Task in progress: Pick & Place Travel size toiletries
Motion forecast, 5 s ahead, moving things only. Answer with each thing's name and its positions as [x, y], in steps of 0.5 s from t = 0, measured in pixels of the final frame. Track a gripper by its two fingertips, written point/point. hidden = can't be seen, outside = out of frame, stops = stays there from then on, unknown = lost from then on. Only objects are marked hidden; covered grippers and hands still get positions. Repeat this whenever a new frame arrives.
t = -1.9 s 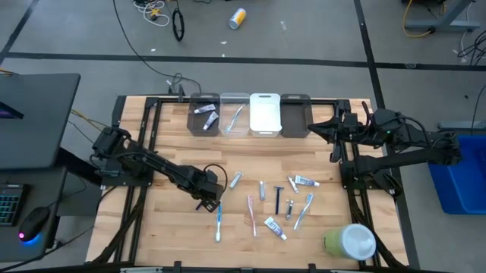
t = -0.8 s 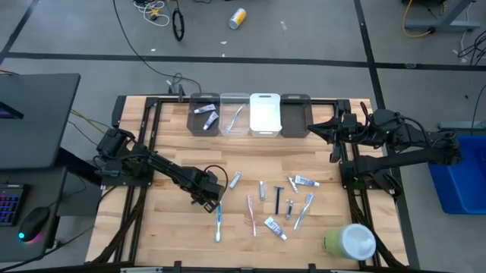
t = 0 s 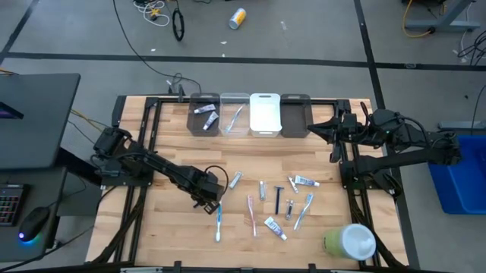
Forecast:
dark blue razor: [205, 199] hidden [236, 163] [258, 118] [264, 108] [267, 113] stops
robot's left gripper: [204, 199]/[205, 200] [217, 187]/[218, 188] [236, 163]/[237, 165] [259, 121]/[260, 123] [266, 112]/[267, 114] [270, 119]/[271, 121] [270, 117]/[270, 119] [269, 116]/[270, 118] stops
robot's right gripper: [307, 128]/[307, 127] [307, 127]/[307, 127] [308, 126]/[308, 125] [309, 120]/[309, 119] [298, 121]/[299, 109] [284, 119]/[284, 107] [276, 118]/[275, 106] [272, 115]/[270, 103] [268, 115]/[266, 105] [268, 112]/[267, 107] [267, 111]/[267, 109]

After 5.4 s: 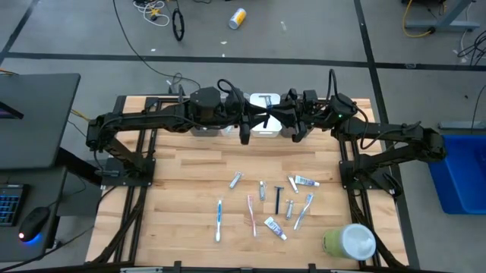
dark blue razor: [267, 112] [273, 108] [275, 100] [272, 97] [268, 103] [265, 116] stops
robot's left gripper: [267, 109]/[269, 115] [257, 102]/[260, 112] [241, 90]/[244, 97] [241, 91]/[244, 97] [242, 91]/[244, 97] [242, 91]/[244, 97] [240, 98]/[242, 102] [241, 115]/[241, 115] [235, 148]/[235, 148] [238, 165]/[239, 166] [232, 173]/[238, 179]
robot's right gripper: [267, 111]/[267, 109] [272, 107]/[272, 105] [275, 94]/[275, 93] [267, 92]/[268, 91] [262, 101]/[263, 100] [263, 106]/[266, 103] [269, 97]/[271, 93] [282, 117]/[282, 115] [286, 127]/[286, 125] stops

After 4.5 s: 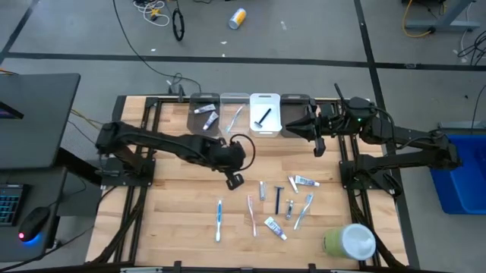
robot's left gripper: [238, 165]/[239, 166] [232, 173]/[238, 179] [232, 175]/[241, 182] [230, 177]/[239, 185] [230, 176]/[239, 184] [231, 176]/[239, 184] [231, 179]/[240, 187] [231, 180]/[237, 185] [233, 181]/[236, 184] [234, 180]/[236, 182] [240, 167]/[242, 169]

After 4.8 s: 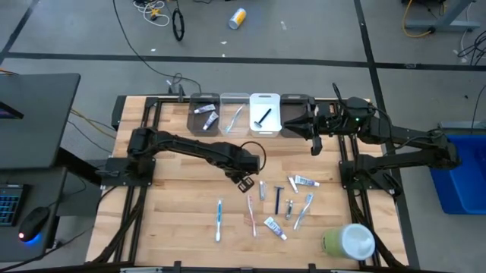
silver nail clipper: hidden hidden [257, 124] [260, 116] [261, 116] [262, 117] [263, 118] [264, 120] [270, 118] [274, 116] [277, 112]
robot's left gripper: [236, 174]/[238, 176] [247, 148]/[248, 151] [253, 126]/[255, 129] [259, 118]/[260, 121] [261, 118]/[262, 121] [261, 120]/[262, 123] [261, 119]/[262, 123] [260, 114]/[263, 122] [246, 102]/[250, 115] [243, 99]/[246, 111] [242, 100]/[246, 112]
robot's right gripper: [285, 126]/[285, 123] [286, 123]/[286, 121] [284, 125]/[282, 117] [279, 120]/[276, 107] [264, 117]/[261, 103] [262, 117]/[260, 110] [261, 115]/[260, 112] [262, 115]/[261, 112] [272, 111]/[271, 108] [274, 110]/[274, 107] [276, 107]/[276, 104]

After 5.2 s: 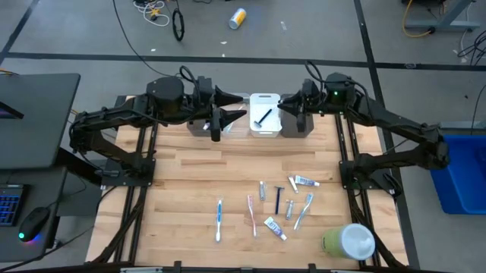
silver nail clipper: [279, 109] [290, 102] [290, 109] [289, 114] [289, 117] [289, 119] [289, 119] [289, 120] hidden hidden hidden
robot's left gripper: [242, 99]/[246, 112] [242, 98]/[246, 110] [242, 98]/[246, 110] [242, 98]/[246, 110] [242, 98]/[246, 110] [242, 98]/[246, 110] [242, 98]/[246, 111] [242, 103]/[245, 116] [237, 130]/[239, 141] [234, 144]/[235, 150] [222, 146]/[222, 146]
robot's right gripper: [278, 105]/[279, 102] [289, 95]/[291, 93] [292, 99]/[294, 98] [293, 108]/[295, 106] [293, 110]/[297, 107] [293, 103]/[299, 99] [287, 105]/[291, 101] [282, 116]/[285, 111] [281, 121]/[284, 115] stops

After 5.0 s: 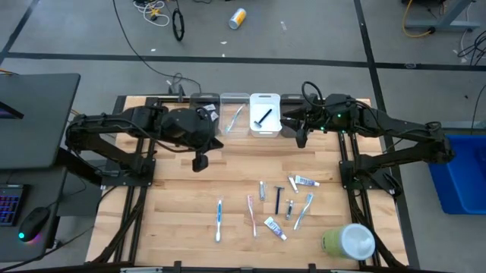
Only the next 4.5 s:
robot's left gripper: [222, 146]/[222, 146] [230, 162]/[230, 162] [228, 179]/[228, 179] [230, 188]/[230, 188] [234, 195]/[234, 195] [233, 203]/[232, 204] [232, 196]/[229, 205] [226, 201]/[218, 211] [223, 213]/[213, 221] [224, 234]/[214, 241]

